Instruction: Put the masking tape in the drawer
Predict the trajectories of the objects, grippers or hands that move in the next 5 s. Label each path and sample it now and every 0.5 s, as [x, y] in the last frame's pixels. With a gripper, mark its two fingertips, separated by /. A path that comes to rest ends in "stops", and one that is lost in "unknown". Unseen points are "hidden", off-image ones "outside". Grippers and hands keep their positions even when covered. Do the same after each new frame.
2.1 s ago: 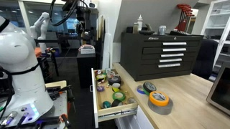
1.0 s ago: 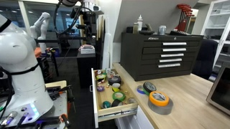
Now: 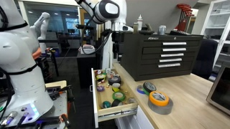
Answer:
gripper: [120, 61]/[116, 59] [123, 62]/[119, 60] [125, 63]/[120, 60] [131, 68]/[127, 64] [141, 75]/[136, 70] [151, 83]/[146, 78] [158, 88]/[152, 82] [163, 94]/[156, 87] [163, 98]/[157, 90] [162, 98]/[159, 94] [160, 96]/[158, 94]

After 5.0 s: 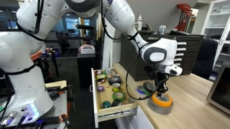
orange masking tape roll: [162, 99] [159, 92] [155, 84] [137, 81] [124, 82] [112, 82] [111, 84] [115, 87] [117, 91] [116, 96] [116, 96]
gripper: [160, 96]/[158, 94] [159, 91]/[158, 90] [153, 82]/[152, 81] [136, 79]/[135, 78] [119, 81]/[118, 80] [109, 81]/[108, 80] [109, 83]/[107, 82] [113, 86]/[112, 86] [115, 89]/[114, 88] [119, 89]/[115, 85] [123, 86]/[117, 81]

